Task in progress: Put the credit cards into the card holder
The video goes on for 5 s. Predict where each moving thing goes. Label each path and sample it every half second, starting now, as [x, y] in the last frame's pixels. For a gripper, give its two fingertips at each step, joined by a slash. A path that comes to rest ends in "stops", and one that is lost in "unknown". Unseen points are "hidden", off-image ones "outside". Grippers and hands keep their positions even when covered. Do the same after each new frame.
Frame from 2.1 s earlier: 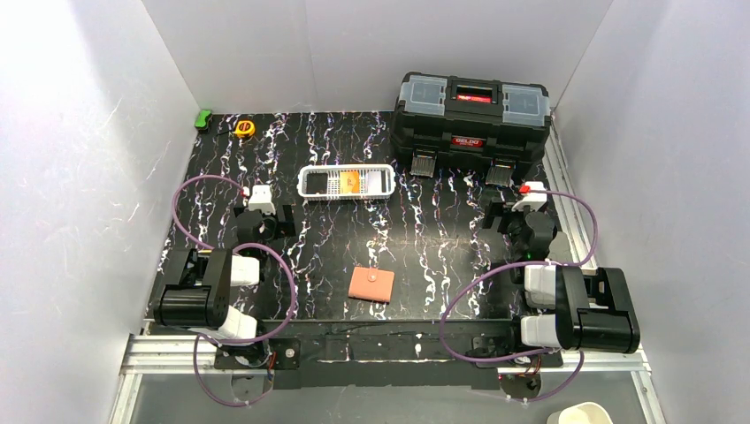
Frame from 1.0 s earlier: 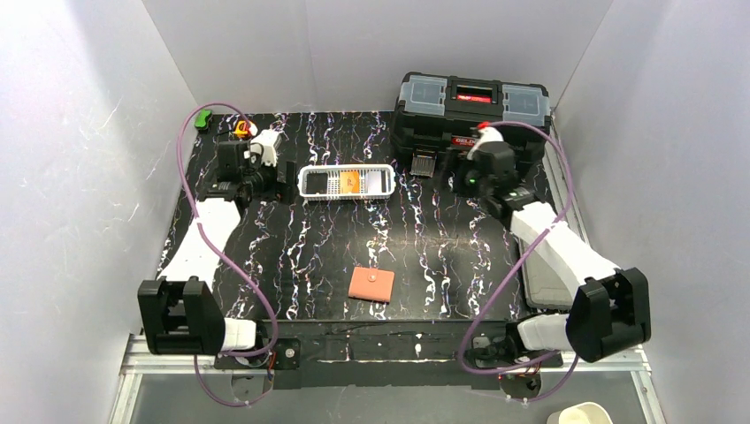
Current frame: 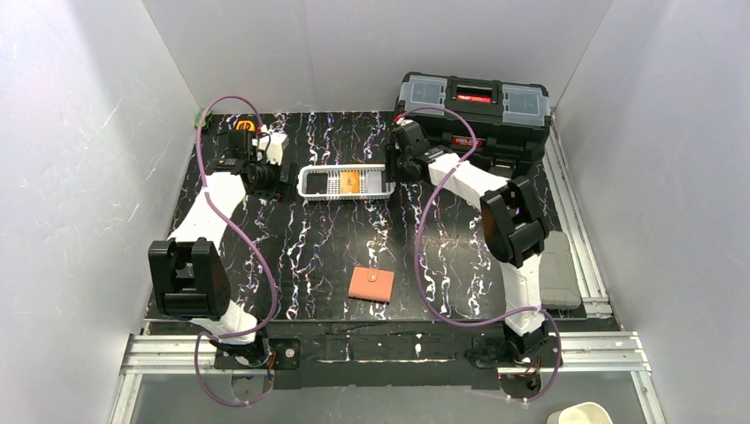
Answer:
white plastic basket: [346, 182] [346, 182] [346, 182] [355, 189] [372, 203] [391, 216] [395, 218] stops
black card: [316, 183] [316, 183] [316, 183] [325, 189] [343, 202] [361, 212] stops
orange card: [349, 182] [349, 182] [349, 182] [359, 189] [377, 204] [396, 216] stops
grey card: [375, 182] [375, 182] [375, 182] [385, 189] [404, 205] [423, 220] stops
left gripper: [292, 163]/[287, 197] [292, 163]/[287, 198] [292, 165]/[287, 200] [292, 168]/[286, 204] [292, 175]/[283, 210] [298, 196]/[286, 231] [298, 221]/[285, 257] [295, 252]/[279, 286] [296, 267]/[277, 294] [300, 265]/[279, 289] [328, 261]/[319, 297]
right gripper: [388, 176]/[396, 182] [389, 180]/[396, 184] [390, 183]/[396, 185] [399, 193]/[405, 194] [417, 212]/[423, 213] [433, 229]/[442, 233] [394, 250]/[411, 268] [356, 267]/[379, 297] [358, 265]/[379, 296] [362, 260]/[380, 293] [374, 260]/[384, 289]

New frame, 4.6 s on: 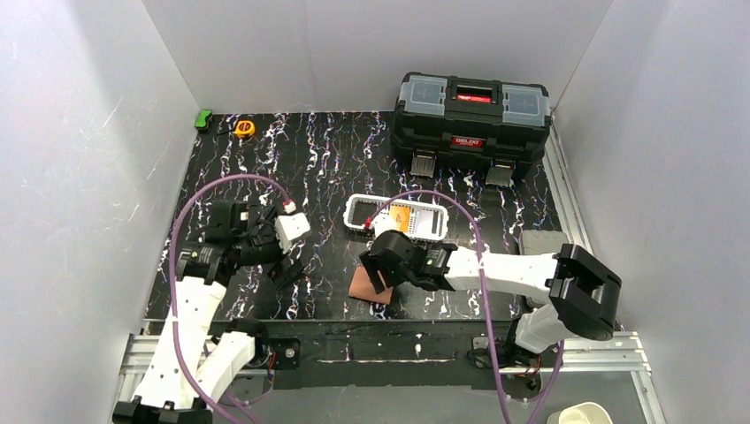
left gripper: [301, 265]/[279, 288] [335, 260]/[330, 299] [350, 260]/[342, 304] [360, 263]/[349, 307] [361, 269]/[350, 308] [357, 267]/[342, 301] [344, 262]/[317, 285] [341, 259]/[312, 287] [341, 259]/[312, 289] [344, 257]/[313, 288] [347, 256]/[315, 287]
right gripper: [363, 259]/[381, 293] [377, 260]/[385, 288] [387, 261]/[395, 294] [392, 263]/[400, 297] [391, 268]/[397, 301] [385, 271]/[393, 304] [368, 260]/[382, 289] [357, 264]/[374, 291] [352, 265]/[372, 289] [361, 261]/[377, 285] [374, 255]/[384, 280]

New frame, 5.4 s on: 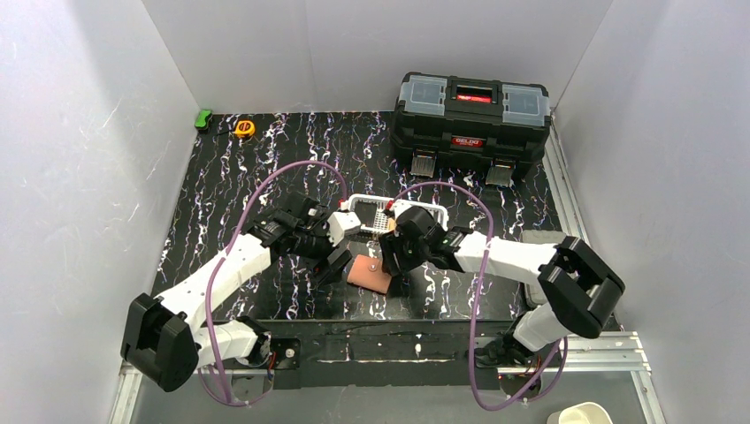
brown leather card holder: [370, 274] [366, 275] [362, 276] [361, 277] [362, 277] [361, 278] [359, 281] [358, 285] [360, 291] [361, 290] [361, 281]
left gripper: [350, 254]/[316, 286] [350, 254]/[316, 286] [349, 257]/[317, 287] [349, 262]/[318, 289] [351, 267]/[318, 292] [354, 267]/[322, 291] [357, 264]/[327, 289] [357, 261]/[333, 288] [354, 267]/[344, 289] [350, 276]/[343, 288] [350, 273]/[345, 279]
right gripper: [384, 251]/[390, 276] [383, 263]/[392, 287] [383, 273]/[396, 293] [383, 274]/[397, 293] [380, 272]/[396, 292] [378, 272]/[394, 292] [377, 275]/[394, 294] [376, 277]/[396, 300] [374, 284]/[399, 293] [374, 280]/[398, 296] [380, 263]/[393, 287]

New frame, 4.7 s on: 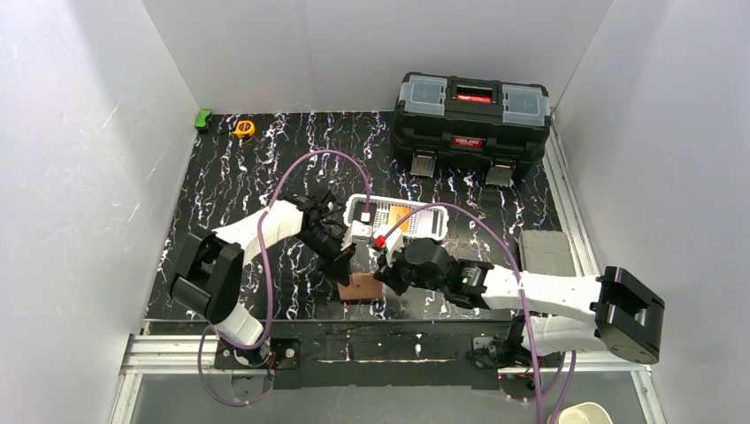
brown leather card holder: [361, 287] [361, 276] [361, 268] [362, 264] [367, 262] [370, 253] [365, 243] [362, 240] [360, 224] [359, 208] [358, 202]
left gripper: [350, 279]/[345, 285] [350, 268]/[346, 274] [351, 262]/[348, 268] [354, 259]/[351, 264] [355, 254]/[349, 268] [346, 238]/[354, 263] [346, 225]/[356, 258] [351, 236]/[354, 248] [350, 226]/[350, 230] [349, 212]/[349, 216] [350, 209]/[350, 212]
right gripper: [375, 275]/[397, 294] [384, 251]/[388, 280] [386, 239]/[379, 276] [378, 246]/[370, 283] [371, 254]/[367, 265] [380, 250]/[376, 256] [376, 243]/[374, 248] [372, 240]/[370, 245] [392, 215]/[378, 232] [386, 206]/[369, 226] [367, 206]/[354, 220]

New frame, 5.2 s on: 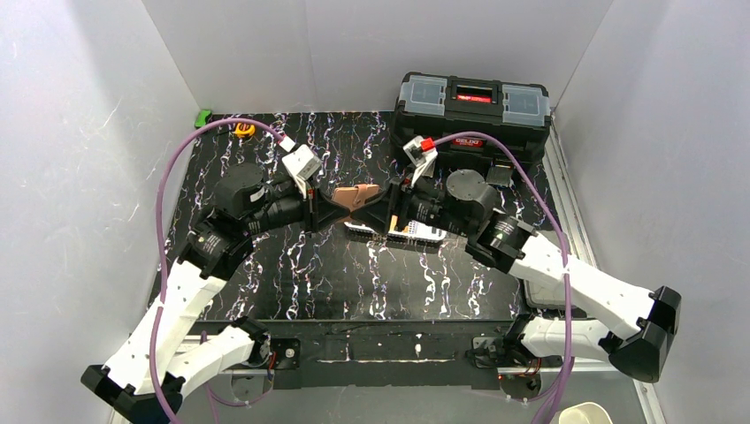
brown leather card holder: [357, 201] [356, 200] [355, 201] [357, 205] [360, 216] [363, 239] [367, 249] [372, 251] stops
left gripper: [350, 210]/[350, 213] [350, 210]/[350, 213] [350, 210]/[350, 213] [352, 211]/[352, 215] [354, 221]/[354, 225] [352, 243]/[352, 247] [355, 252]/[355, 256] stops
right gripper: [366, 204]/[352, 216] [359, 198]/[348, 206] [354, 197]/[349, 203] [359, 196]/[355, 201] [371, 194]/[368, 198] [394, 194]/[384, 204] [407, 213]/[394, 234] [391, 233]/[388, 260] [381, 228]/[380, 250] [375, 232]/[371, 243] [374, 235]/[371, 241]

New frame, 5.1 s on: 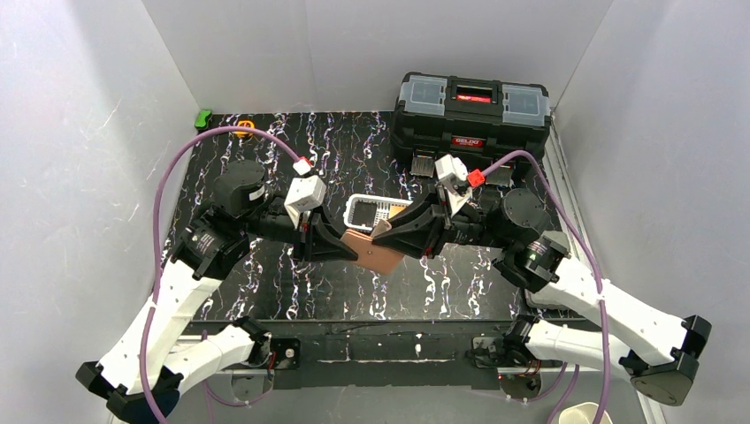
brown leather card holder: [374, 252] [372, 255] [368, 256] [370, 265] [372, 270] [373, 274] [373, 279] [374, 273] [376, 255] [370, 234] [370, 230]
left gripper: [359, 254]/[359, 259] [356, 258]/[356, 262] [356, 238]/[351, 283] [357, 230]/[358, 270] [357, 247]/[358, 258] [357, 256]/[357, 262] [356, 265]/[356, 269] [344, 244]/[352, 278] [332, 236]/[344, 276] [333, 237]/[346, 264] [337, 244]/[349, 255]
right gripper: [375, 235]/[371, 241] [372, 229]/[369, 233] [375, 228]/[372, 233] [373, 237]/[370, 242] [362, 236]/[358, 242] [366, 244]/[362, 252] [373, 255]/[369, 266] [376, 252]/[370, 260] [384, 240]/[380, 245] [383, 222]/[380, 226] [383, 219]/[380, 224]

